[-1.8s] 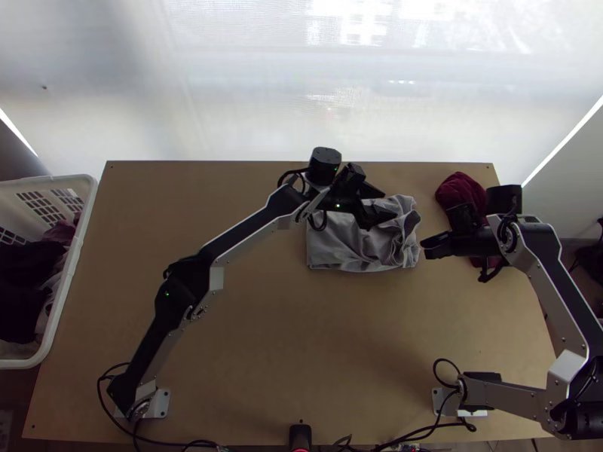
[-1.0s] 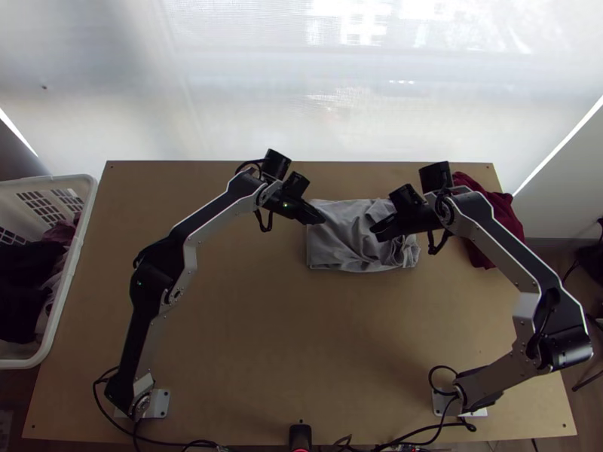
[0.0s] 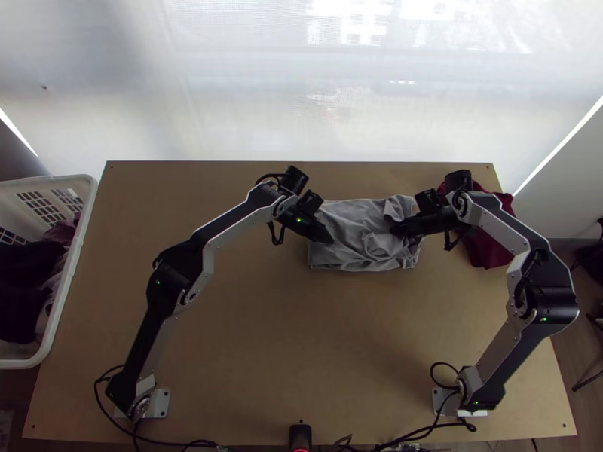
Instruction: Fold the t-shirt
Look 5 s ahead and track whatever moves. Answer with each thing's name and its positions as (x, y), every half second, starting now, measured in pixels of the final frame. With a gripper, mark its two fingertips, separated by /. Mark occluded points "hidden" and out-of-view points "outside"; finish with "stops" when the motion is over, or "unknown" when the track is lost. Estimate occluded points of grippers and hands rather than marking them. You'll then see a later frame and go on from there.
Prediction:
robot's left gripper: (333, 244)/(333, 244) (332, 246)/(332, 246) (328, 247)/(328, 247) (327, 248)/(327, 248) (326, 249)/(326, 249) (321, 246)/(321, 246) (302, 228)/(317, 238) (295, 229)/(313, 239) (288, 226)/(306, 234) (270, 213)/(289, 220) (262, 206)/(281, 214)
robot's right gripper: (390, 230)/(390, 230) (417, 218)/(417, 218) (379, 225)/(379, 225) (365, 248)/(365, 248) (391, 251)/(391, 251) (409, 249)/(409, 249) (394, 255)/(406, 250) (391, 267)/(408, 257) (383, 266)/(402, 252) (361, 275)/(378, 253) (357, 294)/(368, 267)

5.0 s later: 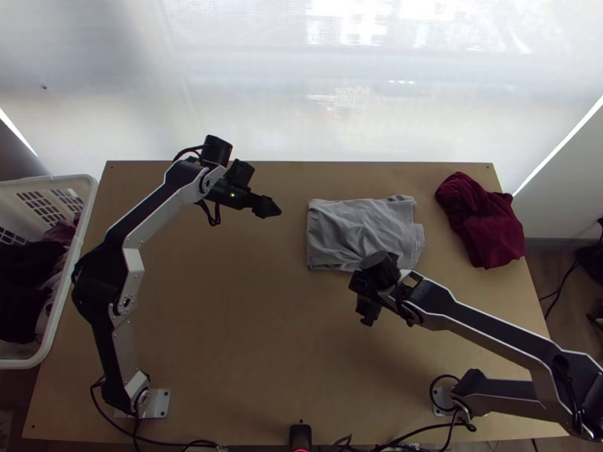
grey t-shirt: (365, 234) (365, 234) (365, 234) (365, 234) (365, 233) (368, 231) (388, 217) (423, 202) (460, 190) (508, 188) (540, 199)
robot's left gripper: (262, 206)/(281, 214) (250, 202)/(269, 209) (245, 198)/(265, 205) (242, 198)/(262, 205) (237, 198)/(257, 205) (231, 194)/(251, 201) stops
robot's right gripper: (357, 294)/(368, 267) (354, 290)/(360, 263) (352, 276)/(358, 250) (354, 263)/(359, 239) (356, 254)/(360, 235) (362, 238)/(363, 235) (387, 206)/(388, 203) (424, 177)/(425, 175) (473, 170)/(475, 168) (533, 162)/(536, 160) (572, 179)/(576, 177)

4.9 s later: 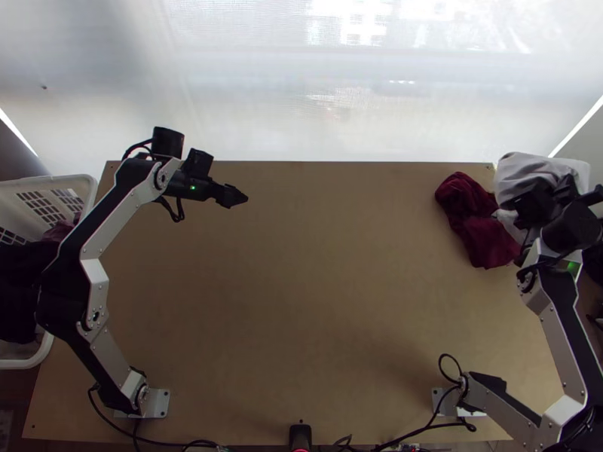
grey t-shirt: (541, 195) (537, 214) (523, 221) (507, 212) (497, 198) (491, 201) (485, 203) (479, 206) stops
robot's left gripper: (228, 193)/(248, 200) (226, 193)/(245, 200) (212, 197)/(231, 204) (206, 201)/(225, 209) (206, 208)/(225, 215) (208, 211)/(228, 218) (208, 210)/(228, 217) (212, 214)/(233, 225) (180, 212)/(213, 228) (135, 234)/(175, 245) (143, 265)/(180, 276)
robot's right gripper: (565, 173)/(569, 171) (570, 198)/(573, 196) (538, 200)/(541, 198) (510, 178)/(513, 177) (505, 171)/(507, 170) (466, 204)/(468, 202) (460, 215)/(484, 198) (465, 227)/(501, 210) (504, 238)/(558, 235) (468, 245)/(517, 241) (428, 266)/(470, 257)

